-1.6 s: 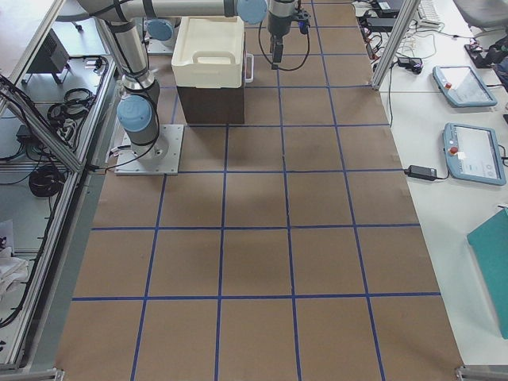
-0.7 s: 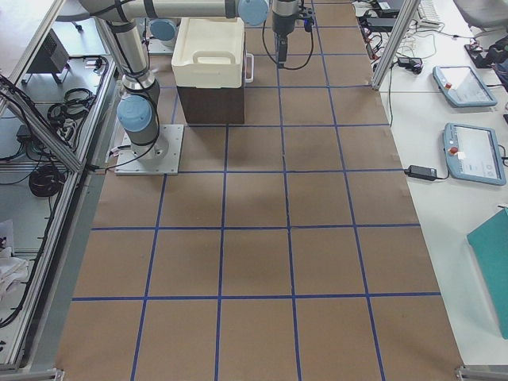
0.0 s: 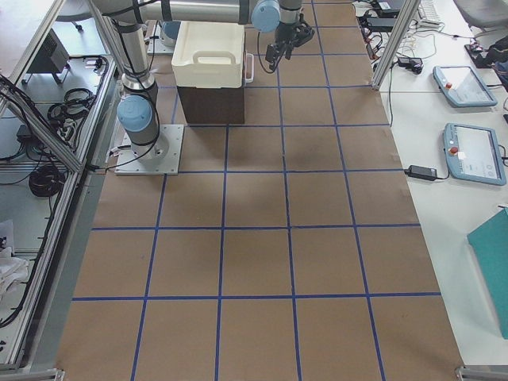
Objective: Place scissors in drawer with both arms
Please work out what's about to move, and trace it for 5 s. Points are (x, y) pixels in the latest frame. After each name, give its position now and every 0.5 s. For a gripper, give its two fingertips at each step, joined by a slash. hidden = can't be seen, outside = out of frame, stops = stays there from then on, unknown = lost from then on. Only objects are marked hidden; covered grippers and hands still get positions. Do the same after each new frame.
robot's left gripper: outside outside outside outside (300, 4)/(286, 4) (303, 5)/(288, 4) (305, 8)/(291, 7) (305, 11)/(291, 9) (305, 13)/(291, 12) (303, 15)/(292, 14) (301, 15)/(295, 14)
robot's right gripper: (287, 60)/(272, 70) (286, 62)/(268, 67) (283, 67)/(265, 68) (280, 69)/(261, 66) (275, 71)/(257, 67) (274, 71)/(255, 66) (270, 73)/(252, 67) (269, 72)/(251, 66) (266, 74)/(248, 67) (265, 76)/(248, 69) (264, 78)/(247, 71)

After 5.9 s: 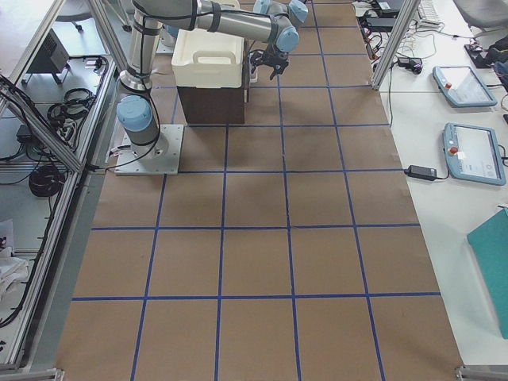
wooden drawer with white handle: (229, 70) (234, 70) (239, 70) (243, 70) (247, 71) (249, 71) (253, 71) (256, 71) (258, 72) stops
robot's left gripper: (305, 7)/(299, 6) outside outside outside outside outside stops
robot's right gripper: (269, 79)/(252, 74) (275, 76)/(258, 72) (281, 74)/(264, 71) (286, 73)/(269, 71) (290, 72)/(272, 70) (293, 72)/(275, 71) (297, 71)/(279, 71) (298, 71)/(281, 71) (301, 71)/(284, 71) stops

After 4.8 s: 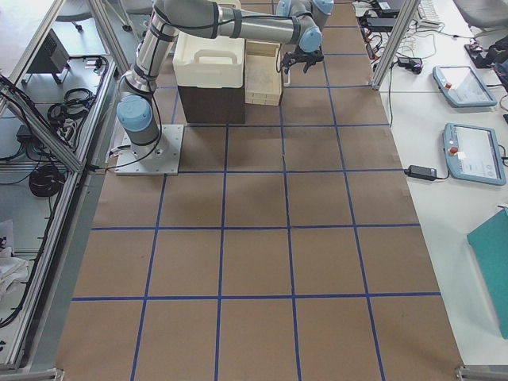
orange-handled scissors: hidden hidden hidden hidden hidden hidden hidden (264, 30) (264, 39) (264, 48) (264, 54)
robot's left gripper: outside outside outside outside outside (280, 2)/(272, 1) (269, 22)/(261, 21) (271, 34)/(263, 34) (272, 45)/(264, 45) (269, 52)/(261, 52) (267, 57)/(259, 57)
robot's right gripper: (304, 73)/(286, 74) (305, 74)/(288, 74) (306, 71)/(288, 72) (306, 58)/(288, 62) (304, 57)/(288, 65) (300, 50)/(292, 62) (293, 41)/(293, 56) (289, 41)/(292, 57) (284, 45)/(286, 62) stops

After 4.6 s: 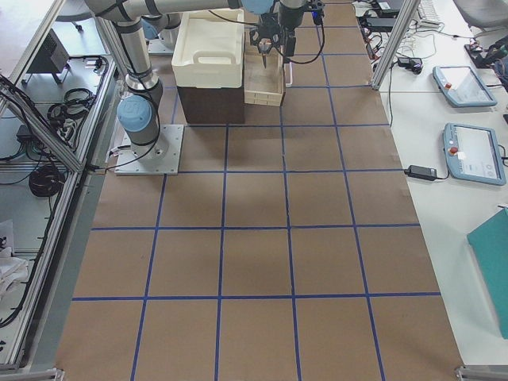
orange-handled scissors: (264, 51) (264, 55) (264, 58) (264, 61) (264, 63) (264, 66) stops
robot's left gripper: (268, 54)/(261, 53) (267, 58)/(259, 58) (269, 62)/(262, 62) (270, 65)/(262, 64) (268, 67)/(260, 66) (268, 69)/(261, 69) (268, 71)/(261, 70) (272, 68)/(256, 68) (277, 45)/(256, 45) (284, 2)/(263, 5) outside

